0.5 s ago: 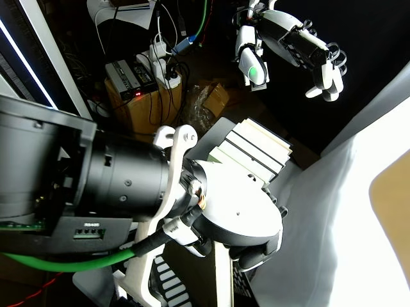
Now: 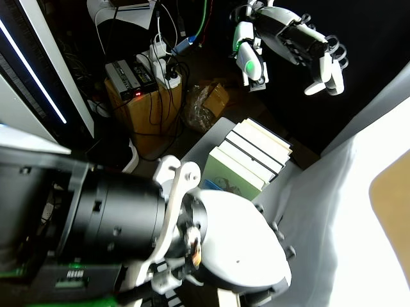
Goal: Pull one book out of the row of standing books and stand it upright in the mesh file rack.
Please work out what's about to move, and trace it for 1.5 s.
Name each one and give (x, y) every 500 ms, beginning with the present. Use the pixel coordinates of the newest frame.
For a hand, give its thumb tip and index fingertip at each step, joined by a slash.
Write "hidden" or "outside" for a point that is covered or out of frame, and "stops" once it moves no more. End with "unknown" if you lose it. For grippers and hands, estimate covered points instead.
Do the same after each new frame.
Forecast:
left robot hand: (209, 284)/(249, 303) (206, 283)/(246, 301) (206, 288)/(273, 298) (197, 261)/(277, 259)
right robot hand: (256, 78)/(306, 93) (249, 79)/(300, 95) (250, 77)/(301, 94) (239, 84)/(289, 100)

